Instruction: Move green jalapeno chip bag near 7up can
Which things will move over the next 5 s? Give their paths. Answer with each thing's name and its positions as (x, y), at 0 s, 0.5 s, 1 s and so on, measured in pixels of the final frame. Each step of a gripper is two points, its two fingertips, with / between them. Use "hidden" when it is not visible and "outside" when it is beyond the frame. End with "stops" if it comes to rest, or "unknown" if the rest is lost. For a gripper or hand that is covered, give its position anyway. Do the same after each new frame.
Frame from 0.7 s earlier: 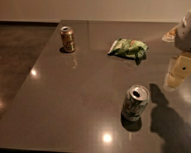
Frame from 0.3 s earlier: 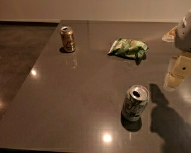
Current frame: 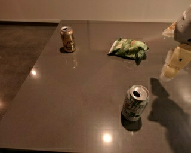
green jalapeno chip bag: (128, 49) (128, 49) (128, 49) (128, 49) (128, 49) (127, 48) (125, 49) (125, 51) (129, 55) (133, 60) (135, 69)
robot gripper: (164, 79)/(164, 34) (158, 68)/(164, 31) (151, 62)/(161, 32) (142, 59)/(155, 37) (138, 58)/(149, 42) (136, 56)/(144, 45) (138, 53)/(141, 47) (140, 52)/(141, 49) (145, 54)/(144, 51) (149, 57)/(148, 54) (154, 63)/(153, 59)

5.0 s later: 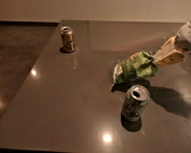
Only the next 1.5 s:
green jalapeno chip bag: (135, 69) (135, 76) (135, 83) (136, 88)
robot gripper: (154, 63)/(153, 59) (156, 69)/(152, 60) (157, 75)/(152, 62) (158, 79)/(151, 63)

